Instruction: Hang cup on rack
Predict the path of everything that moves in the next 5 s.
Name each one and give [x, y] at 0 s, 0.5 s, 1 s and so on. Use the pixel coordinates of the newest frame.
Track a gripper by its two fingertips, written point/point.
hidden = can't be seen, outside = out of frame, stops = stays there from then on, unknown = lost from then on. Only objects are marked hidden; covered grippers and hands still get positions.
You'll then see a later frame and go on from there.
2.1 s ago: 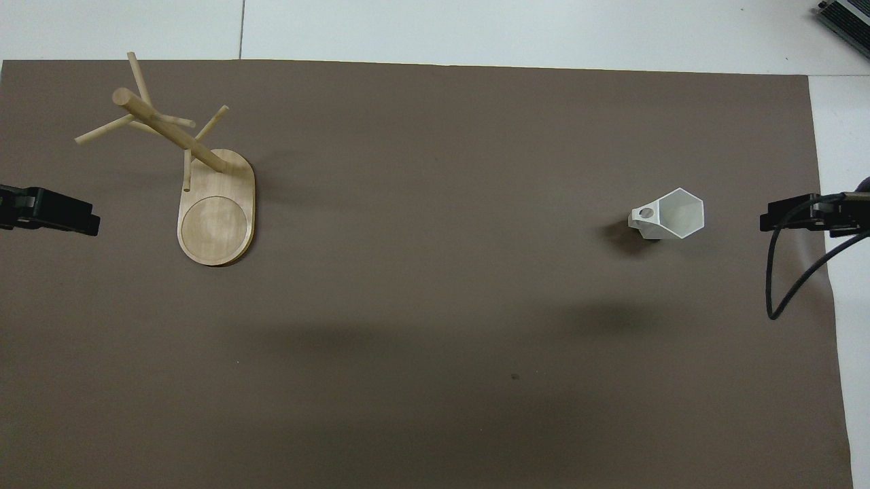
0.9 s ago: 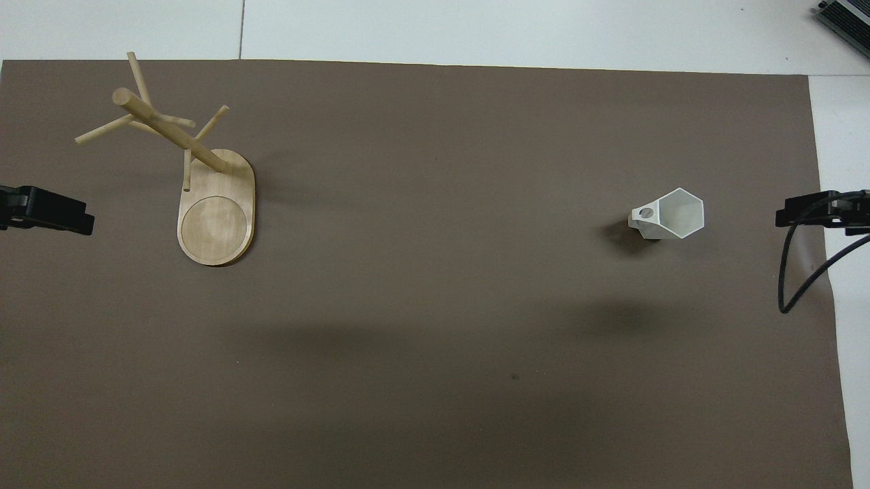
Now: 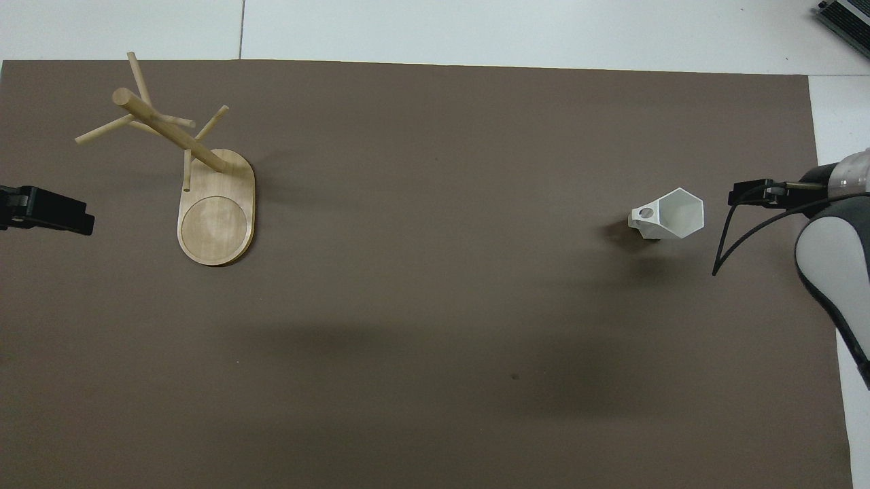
white hexagonal cup: [667, 215] [667, 215] [667, 215] [667, 215] [671, 211] [670, 211] [667, 184] [623, 162] [519, 147] [443, 140] [404, 141]
robot's left gripper: [83, 224]/[4, 220] [83, 225]/[4, 220] [83, 225]/[4, 220] [83, 225]/[4, 220] [83, 226]/[4, 222] [76, 226]/outside [80, 221]/outside [104, 203]/[29, 225] [213, 164]/[166, 218] [312, 128]/[285, 198] [333, 109]/[323, 179]
robot's right gripper: [786, 208]/[733, 200] [740, 203]/[693, 197] [733, 211]/[686, 205] [727, 217]/[684, 212] [704, 216]/[696, 215] [700, 220]/[698, 219] [704, 184]/[702, 183] [661, 165]/[659, 164] [575, 154]/[574, 153] [459, 150]/[457, 149] [451, 148]/[450, 147]

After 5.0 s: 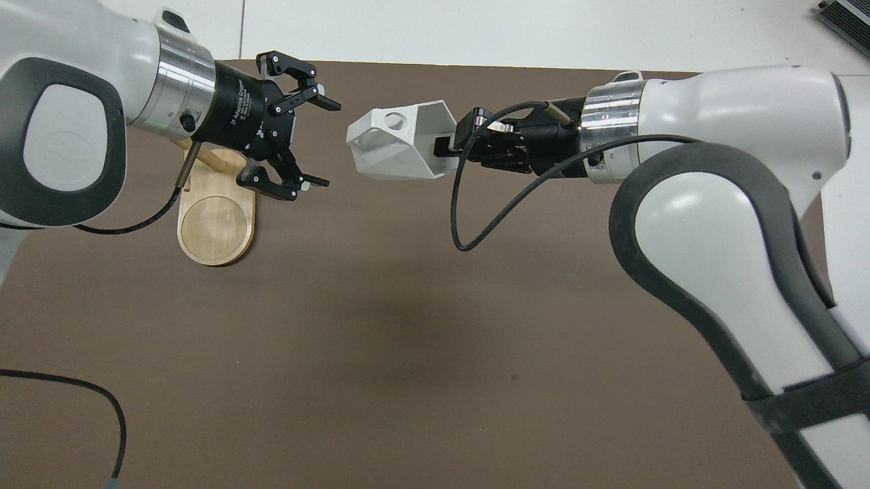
white hexagonal cup: [404, 141] [410, 168] [391, 183] [378, 190] [374, 193] [374, 192] [375, 190] [376, 190] [370, 189] [364, 188] [352, 185]
robot's left gripper: [333, 109]/[323, 179] [340, 115]/[335, 184] [345, 151]/[335, 216] [345, 170]/[333, 234] [343, 186]/[334, 251] [340, 182]/[335, 249] [341, 178]/[342, 242] [349, 183]/[352, 230] [344, 182]/[348, 230] [337, 182]/[344, 230] [331, 188]/[340, 235]
robot's right gripper: [451, 148]/[450, 147] [455, 169]/[454, 168] [436, 182]/[434, 181] [423, 188]/[421, 187] [419, 190]/[417, 190] [419, 190]/[417, 189] [420, 188]/[418, 188] [421, 188]/[419, 188] [418, 187]/[416, 187] [425, 188]/[410, 184] [449, 187]/[408, 173]

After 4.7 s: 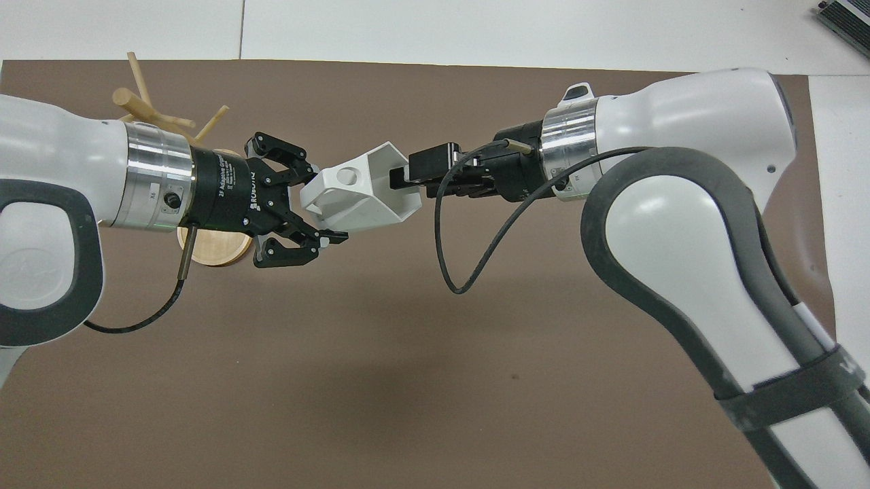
white hexagonal cup: [362, 190] [344, 182] [321, 171] [278, 162] [251, 155] [233, 151] [217, 147] [211, 142] [208, 138] [199, 141] [194, 124]
robot's left gripper: [335, 185]/[342, 233] [326, 186]/[337, 231] [297, 186]/[318, 220] [253, 188]/[282, 207] [235, 181]/[264, 196] [216, 182]/[245, 194] [205, 177]/[234, 187] [201, 175]/[231, 183] [197, 169]/[228, 176] [188, 173]/[218, 179] [176, 179]/[214, 189]
robot's right gripper: [436, 187]/[407, 178] [460, 179]/[420, 164] [594, 139]/[550, 129] [690, 153]/[634, 160] [743, 174]/[678, 178] [800, 204]/[727, 205] [851, 218]/[776, 221] [849, 230]/[777, 233] [861, 233]/[788, 234] outside/[810, 217] outside/[798, 214]

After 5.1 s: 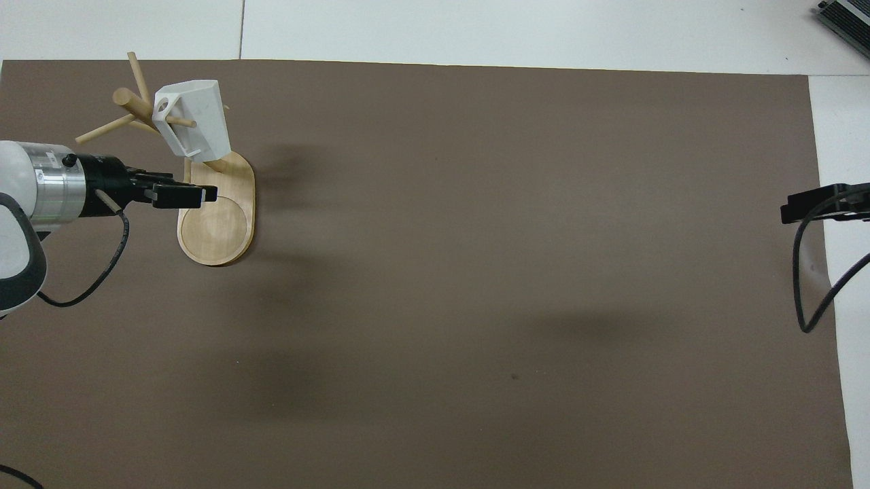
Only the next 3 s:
robot's left gripper: [171, 179]/[212, 191] [143, 185]/[184, 217] [144, 187]/[158, 253] [150, 186]/[120, 250] [122, 183]/[56, 213] [101, 195]/[20, 192] [99, 206]/[20, 194]
robot's right gripper: [865, 213]/[792, 214] [850, 211]/[777, 214] [834, 211]/[765, 213] stops

